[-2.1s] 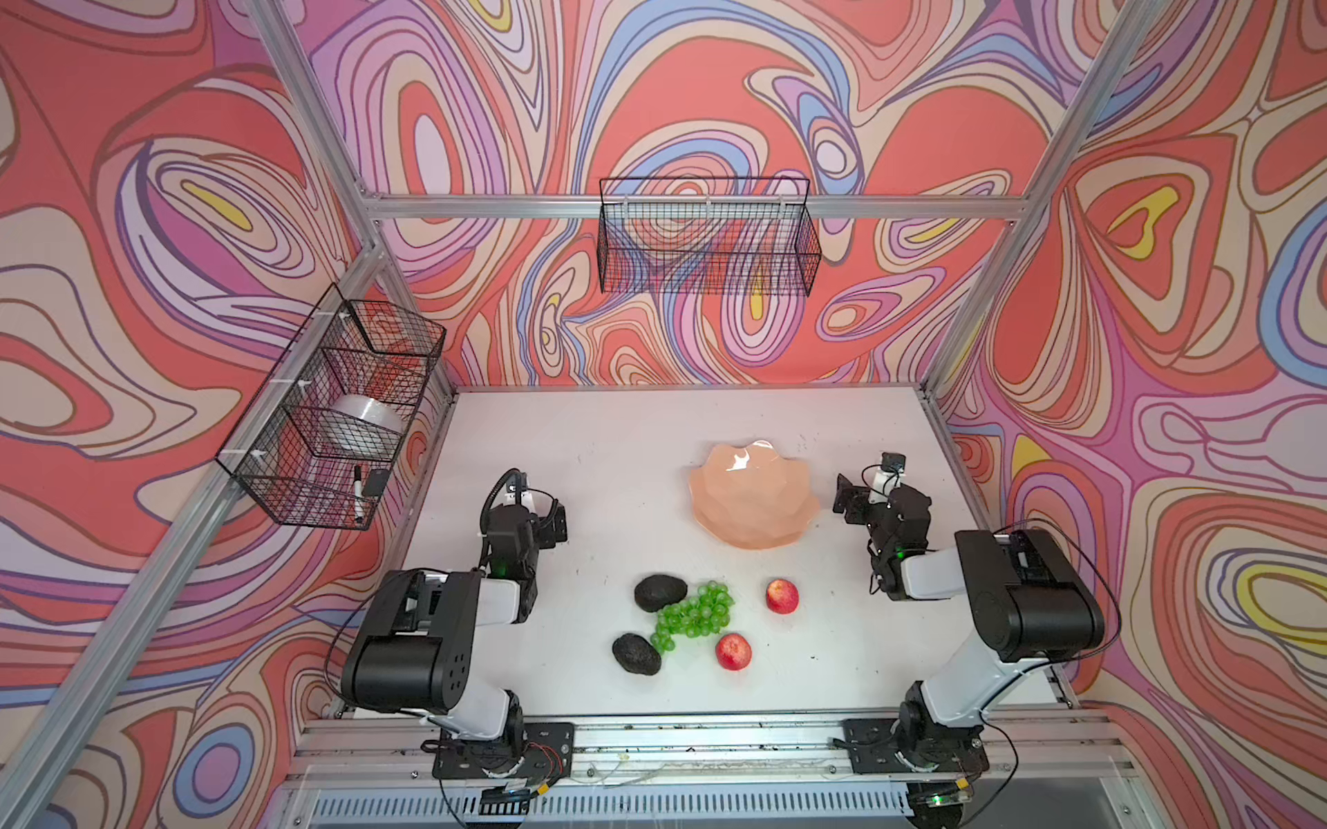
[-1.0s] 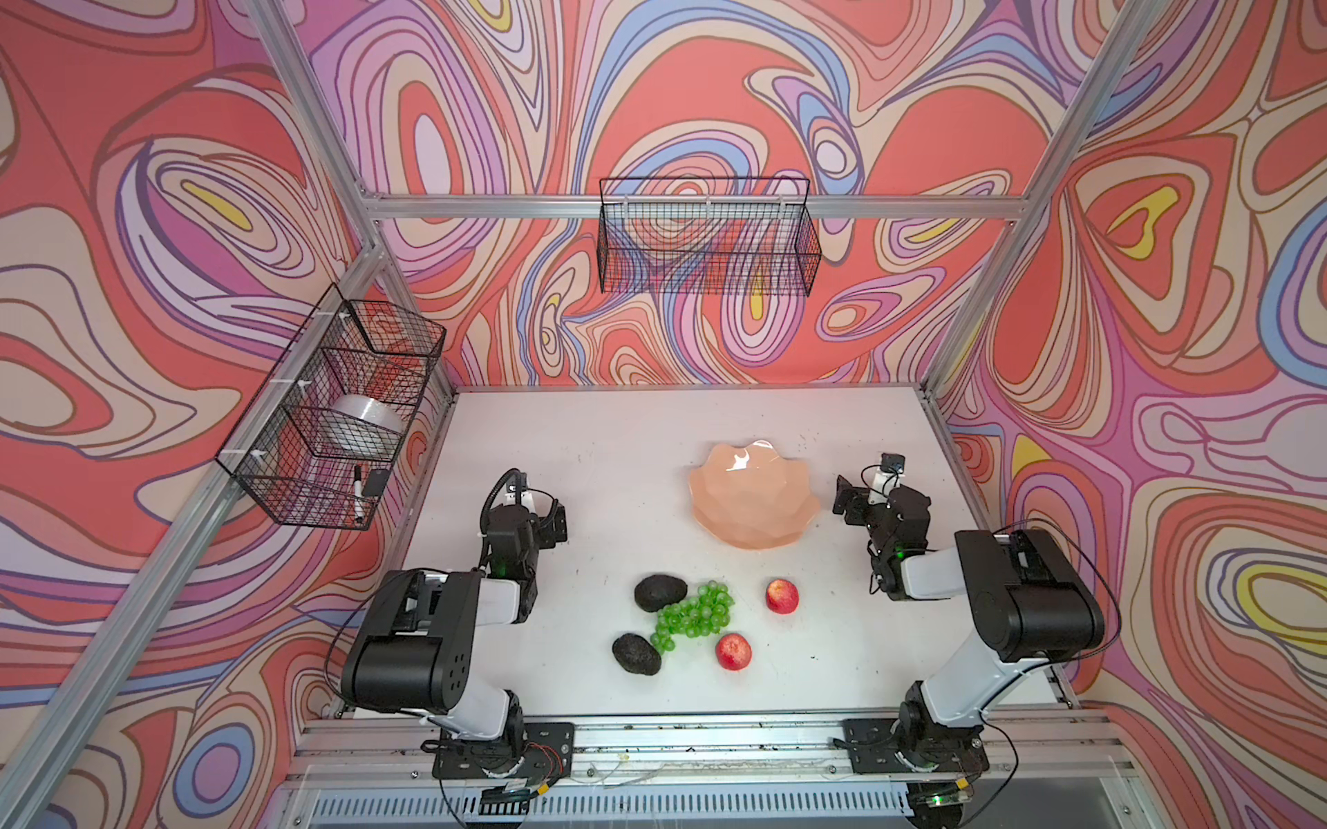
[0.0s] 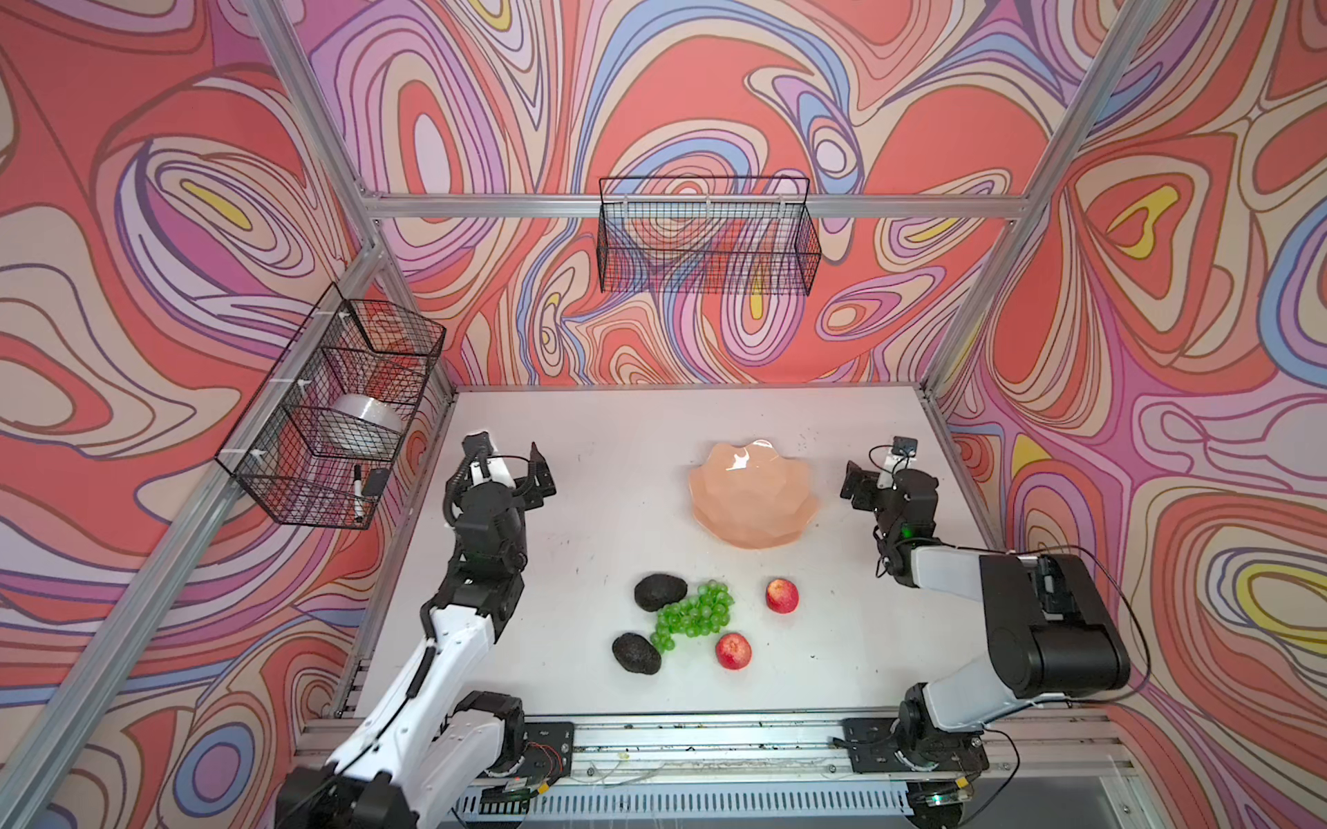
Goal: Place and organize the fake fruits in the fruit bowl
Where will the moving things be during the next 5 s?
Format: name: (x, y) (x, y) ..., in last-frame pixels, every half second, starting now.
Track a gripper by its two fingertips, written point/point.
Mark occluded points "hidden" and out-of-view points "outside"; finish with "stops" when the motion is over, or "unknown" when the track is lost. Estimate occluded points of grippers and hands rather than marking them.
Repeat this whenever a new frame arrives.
dark avocado: (661, 591) (661, 591) (661, 591) (661, 591) (662, 589) (666, 565) (687, 495) (740, 491) stops
left gripper: (460, 454)/(535, 441) (547, 522)/(601, 537) (601, 551)/(632, 587) (649, 569)/(647, 604) (666, 572)/(656, 605) (670, 548)/(664, 580) (690, 478)/(688, 511) (748, 475)/(748, 504) (752, 476)/(749, 507) (744, 440)/(750, 465) (629, 416)/(646, 420)
right gripper: (848, 464)/(887, 462) (850, 475)/(889, 473) (852, 481)/(892, 479) (852, 479)/(892, 477) (852, 479)/(892, 477) (852, 479)/(892, 477) (853, 479)/(892, 477) (854, 479)/(894, 479) (859, 467)/(897, 467) (842, 479)/(866, 476) (774, 574)/(785, 553)

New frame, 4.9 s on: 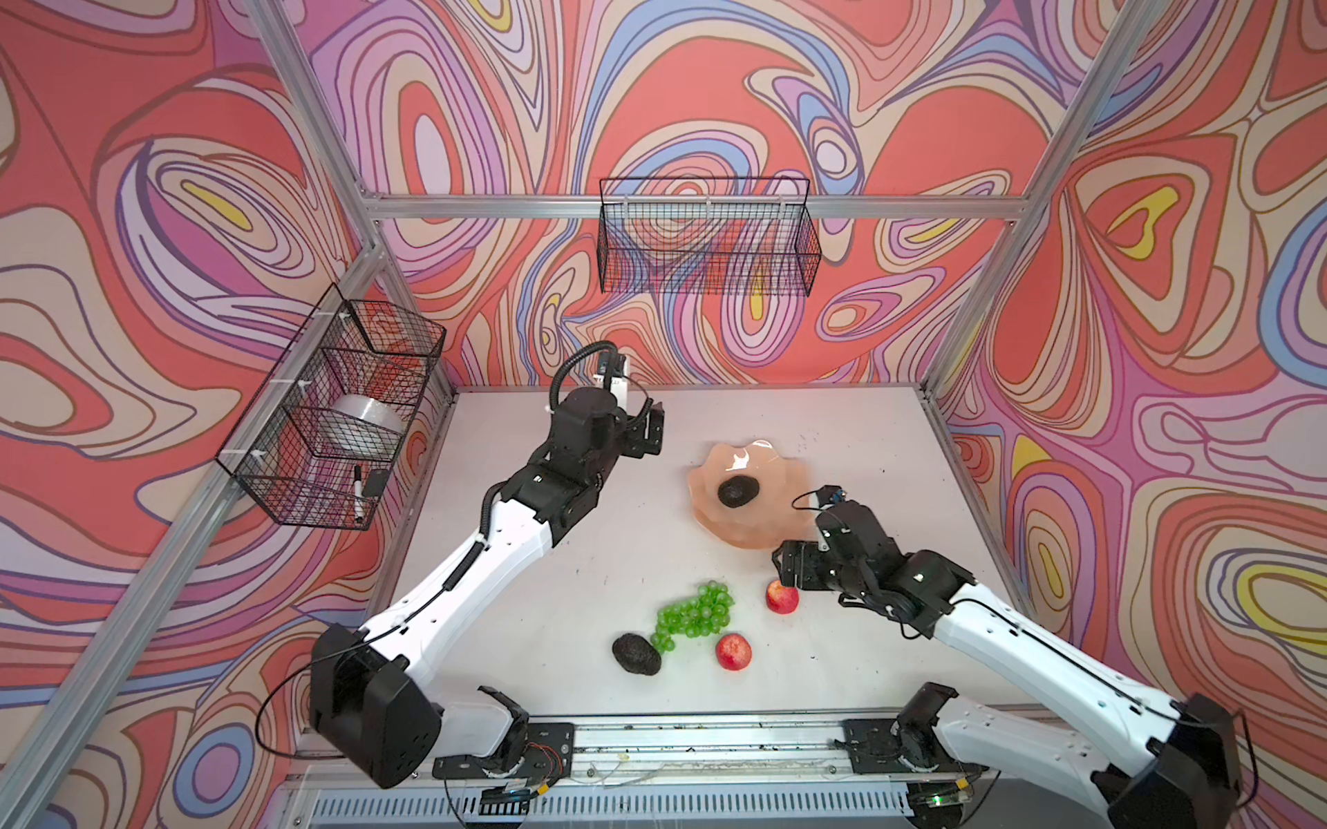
dark avocado: (637, 653) (637, 653) (637, 653) (637, 653) (637, 653) hidden (634, 663) hidden (755, 520) stops
red apple: (782, 595) hidden hidden hidden hidden hidden (763, 493) (763, 493) hidden (765, 495) (767, 495)
left gripper: (645, 404)/(659, 408) (564, 462)/(591, 466) (560, 539)/(583, 543) (600, 585)/(618, 605) (641, 632)/(653, 667) (645, 636)/(655, 667) (628, 647)/(647, 663) (624, 580)/(641, 599) (744, 518)/(769, 522) stops
right gripper: (777, 566)/(788, 547) (761, 605)/(771, 578) (771, 595)/(777, 572) (767, 544)/(770, 520) (763, 493)/(763, 468) (755, 491)/(755, 466) (749, 491)/(749, 462) (759, 462)/(763, 437) (817, 495)/(821, 468) (821, 510)/(825, 483) (819, 516)/(825, 487)

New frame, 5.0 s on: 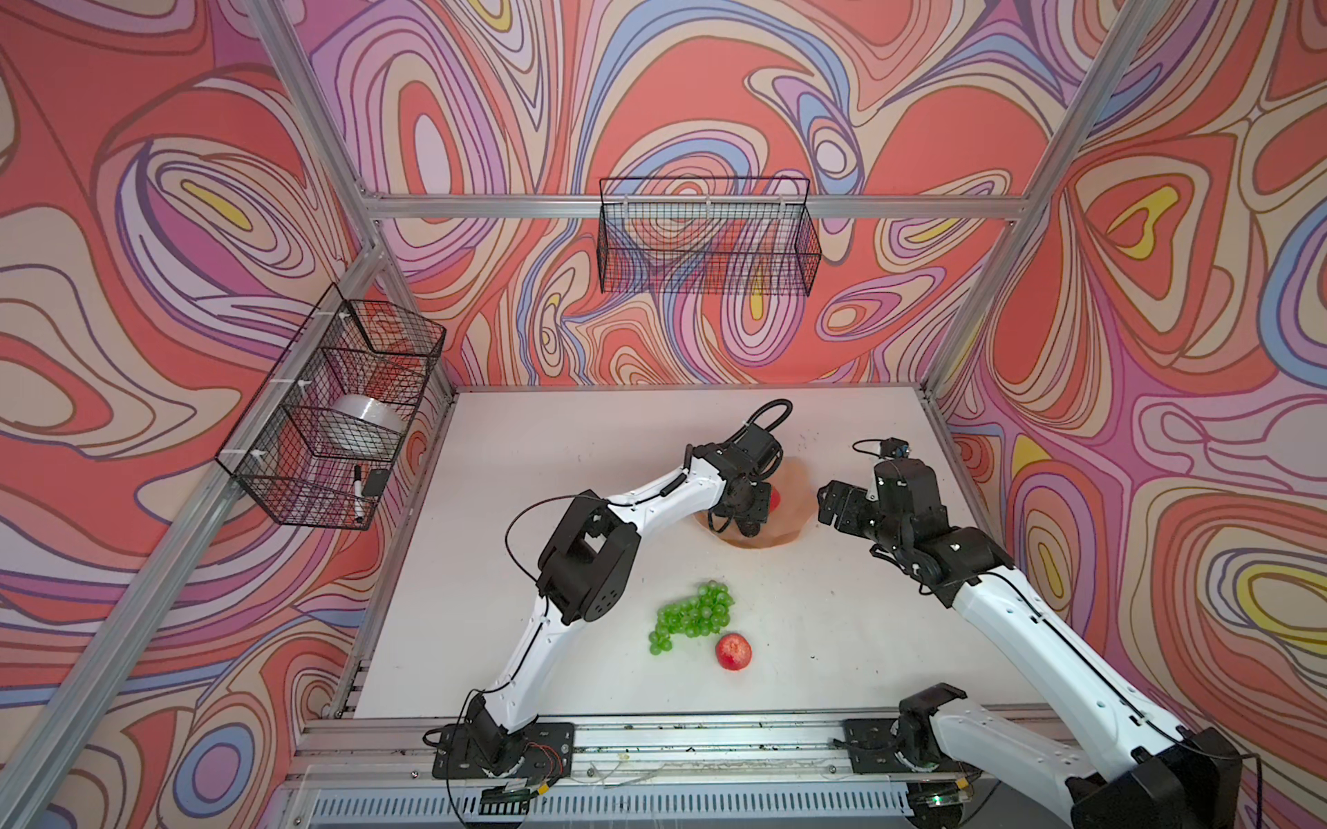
red apple: (734, 651) (734, 651) (734, 651) hidden hidden hidden hidden hidden hidden (753, 462) (753, 462)
left gripper: (738, 518)/(763, 520) (736, 514)/(769, 516) (661, 422)/(676, 431) (568, 455)/(585, 459) (560, 467)/(581, 471) (573, 499)/(594, 503) (582, 520)/(604, 524) (597, 536)/(618, 542) (647, 561)/(658, 577) (703, 594)/(692, 626) (720, 608)/(706, 640)
right gripper: (819, 516)/(825, 487) (815, 528)/(819, 499) (752, 636)/(742, 607) (725, 670)/(717, 639) (735, 647)/(729, 617) (759, 525)/(758, 497) (758, 473)/(758, 447) (742, 469)/(742, 444) (739, 472)/(739, 445) (759, 451)/(759, 422) (787, 472)/(787, 443)

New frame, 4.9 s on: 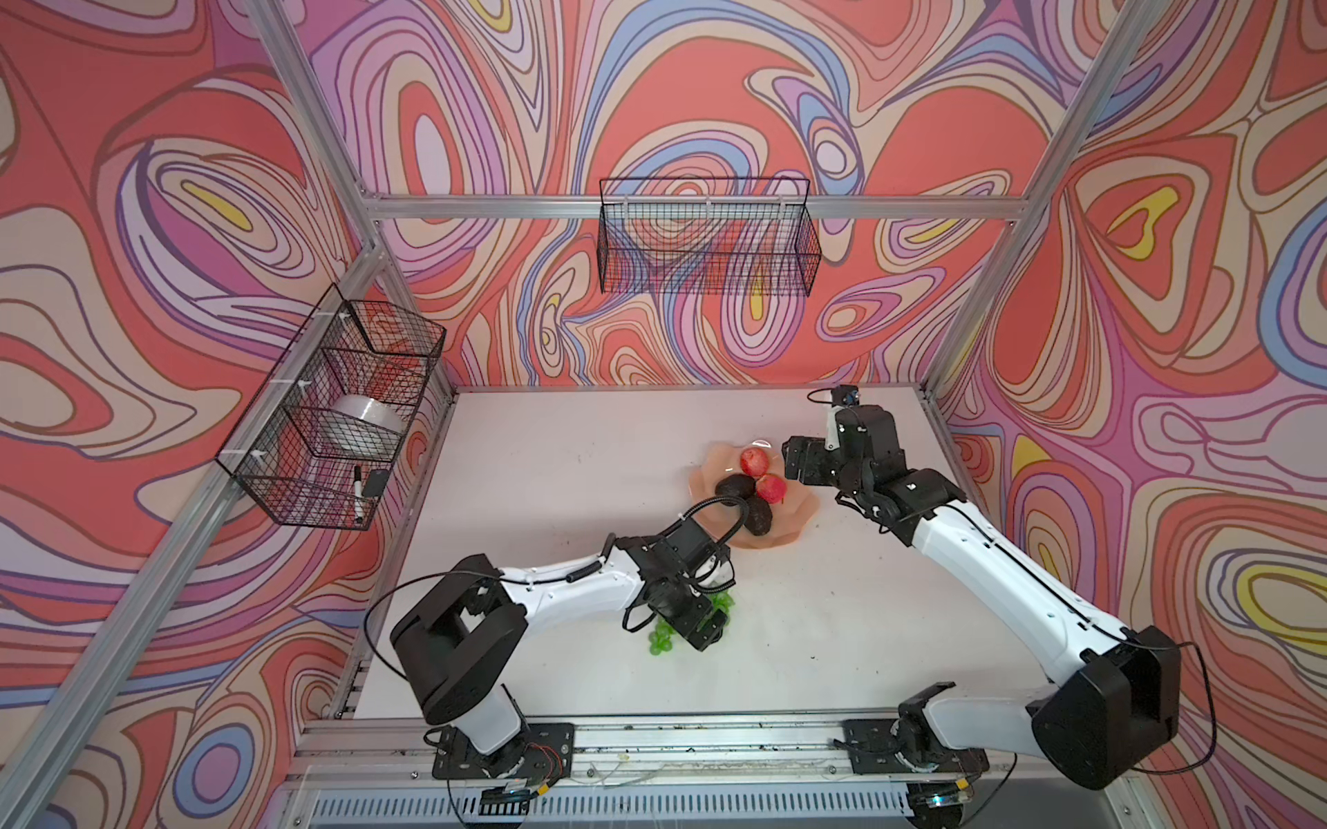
left gripper: (721, 609)/(707, 642) (713, 603)/(701, 628) (720, 597)/(707, 623) (728, 591)/(713, 618) (734, 591)/(719, 622) (717, 593)/(707, 611) (711, 591)/(699, 614) (701, 601)/(688, 631) (701, 618)/(682, 653) (686, 616)/(676, 636) (684, 578)/(676, 599)
right gripper: (786, 473)/(786, 444) (792, 470)/(792, 439) (800, 480)/(801, 448) (809, 489)/(811, 456) stops

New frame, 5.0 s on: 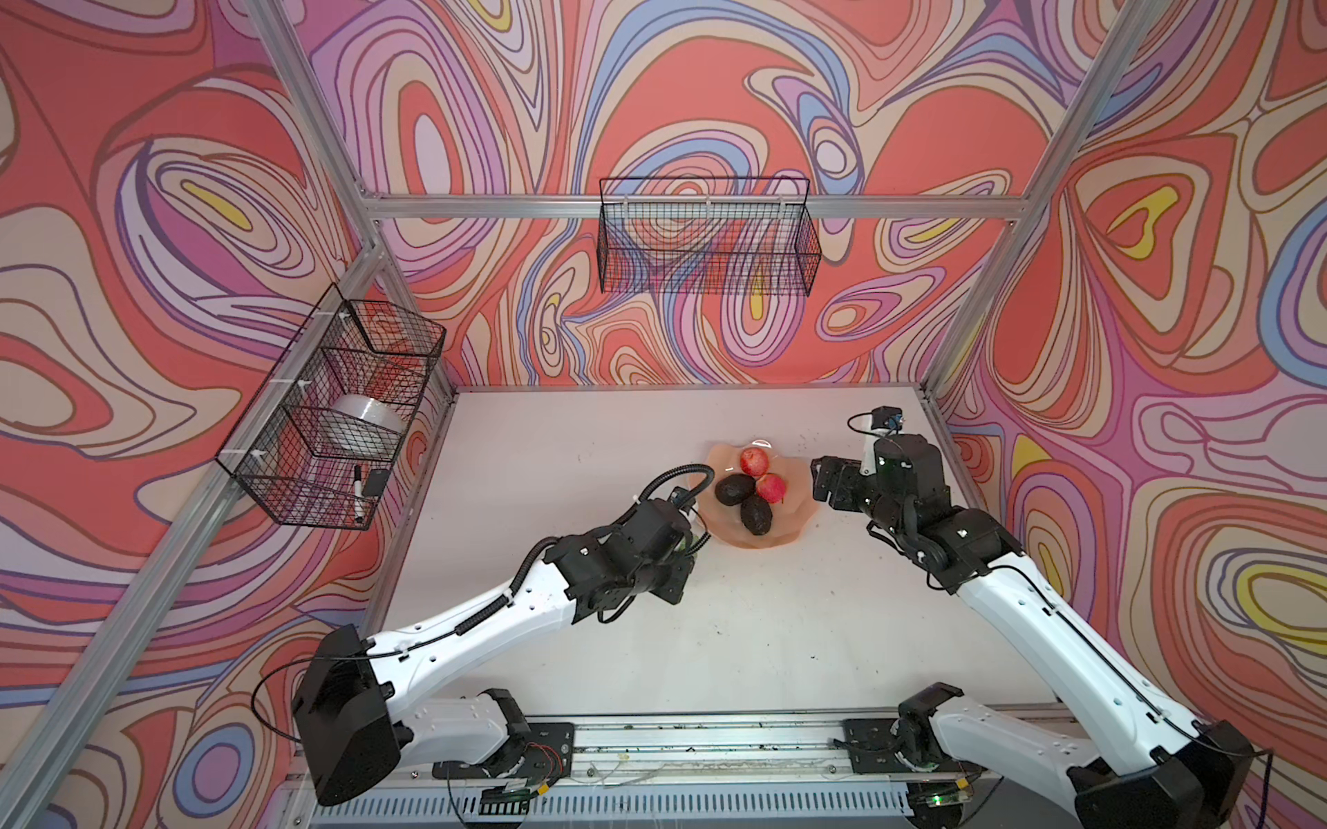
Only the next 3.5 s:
green grape bunch: hidden (715, 475) (733, 482) (735, 492) (729, 505) stops
left gripper: (684, 578)/(676, 599) (719, 491)/(709, 518) (745, 496)/(734, 518) (746, 510)/(737, 529) (749, 506)/(737, 532) (727, 496)/(715, 530) (637, 506)/(652, 528) (517, 523)/(573, 525)
right gripper: (813, 495)/(815, 462) (817, 495)/(819, 462) (820, 501)/(822, 468) (821, 504)/(823, 470) (820, 504)/(822, 470) (817, 511)/(819, 479) (822, 506)/(836, 484) (835, 490)/(869, 483)

